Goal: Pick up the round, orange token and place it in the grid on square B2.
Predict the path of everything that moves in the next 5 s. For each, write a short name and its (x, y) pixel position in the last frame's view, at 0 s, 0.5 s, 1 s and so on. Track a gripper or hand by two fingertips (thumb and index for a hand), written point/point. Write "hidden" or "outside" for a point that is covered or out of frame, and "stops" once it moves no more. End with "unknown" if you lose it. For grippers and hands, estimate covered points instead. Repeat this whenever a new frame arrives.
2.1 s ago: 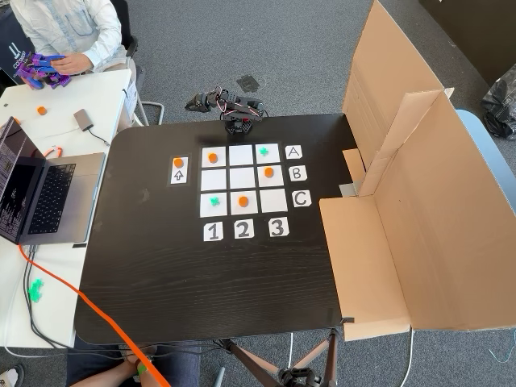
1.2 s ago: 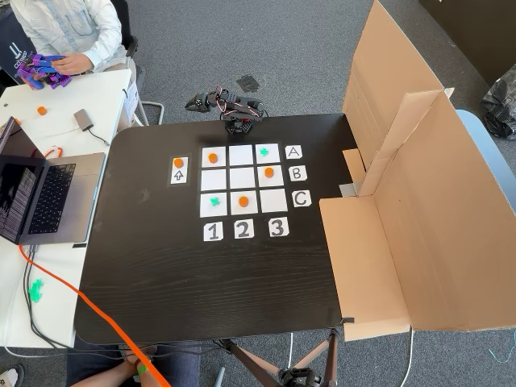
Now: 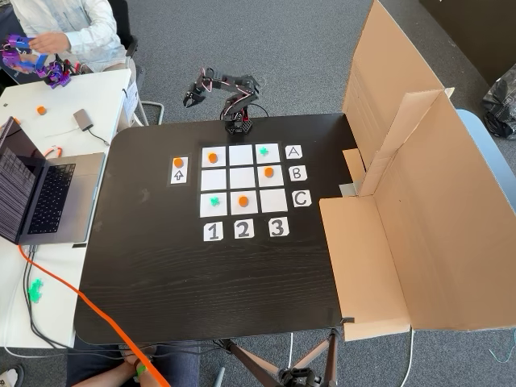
round orange token: (178, 162) (178, 162) (178, 162) (178, 162) (178, 162) (178, 162) (178, 162) (178, 162) (178, 161) (172, 154) (164, 143)
black robot gripper: (184, 106)/(187, 107) (167, 108)/(182, 110) (160, 123)/(180, 122) (160, 142)/(182, 138) (160, 161)/(184, 153) (161, 168)/(185, 159) (164, 169)/(185, 162) (171, 167)/(184, 162) (173, 165)/(184, 162) (167, 159)/(177, 155) (160, 147)/(169, 143)
human hand on the left: (19, 62)/(10, 63) (10, 62)/(2, 65) (7, 69)/(1, 74) (7, 77)/(2, 86) (7, 85)/(3, 97) (7, 88)/(3, 100) (8, 90)/(4, 103) (9, 91)/(5, 103) (8, 90)/(5, 102) (2, 83)/(0, 92) (2, 76)/(0, 84)
human hand on the right: (40, 35)/(28, 44) (25, 34)/(14, 44) (17, 39)/(9, 50) (16, 48)/(9, 59) (16, 57)/(10, 67) (15, 61)/(11, 71) (15, 63)/(11, 73) (15, 64)/(11, 73) (15, 63)/(11, 73) (15, 55)/(10, 65) (18, 48)/(13, 57)

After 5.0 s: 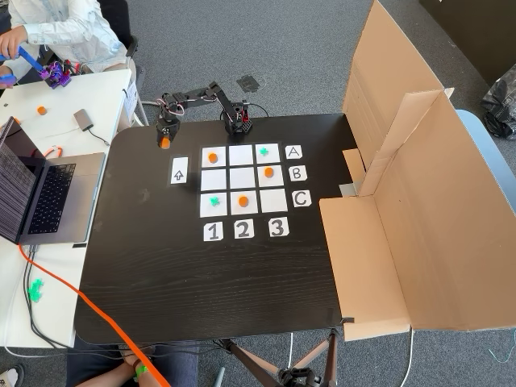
round orange token: (164, 143) (169, 140) (225, 157) (240, 166) (236, 172) stops
black robot gripper: (160, 147)/(169, 143) (164, 144)/(173, 140) (223, 162)/(226, 156) (239, 172)/(240, 164) (234, 177)/(236, 170) (232, 176)/(235, 169) (219, 162)/(224, 156) (201, 141)/(208, 137) (173, 103)/(177, 104) (186, 108)/(187, 110) (187, 109)/(189, 111)
human hand on the left: (2, 76)/(0, 84) (4, 72)/(1, 82) (29, 78)/(20, 80) (40, 83)/(30, 88) (42, 86)/(33, 93) (41, 86)/(32, 93) (28, 78)/(19, 84) (17, 70)/(8, 74) (20, 68)/(9, 71) (32, 78)/(23, 80) (33, 78)/(25, 81)
human hand on the right: (18, 48)/(13, 57) (23, 44)/(19, 53) (33, 42)/(34, 52) (35, 50)/(37, 61) (35, 55)/(37, 66) (35, 54)/(38, 65) (35, 43)/(37, 53) (36, 35)/(37, 46) (49, 42)/(45, 54) (59, 53)/(55, 65) (62, 55)/(58, 66)

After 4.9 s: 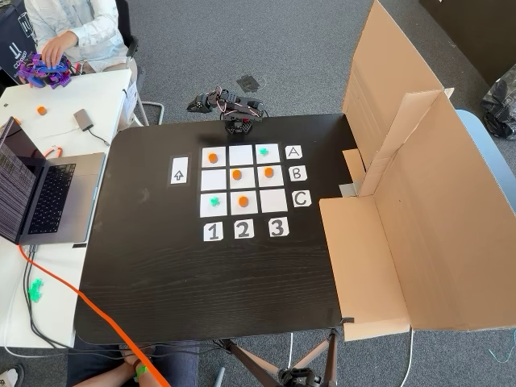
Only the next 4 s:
human hand on the right: (59, 54)/(55, 66) (75, 58)/(70, 68) (92, 61)/(86, 70) (108, 65)/(102, 72) stops

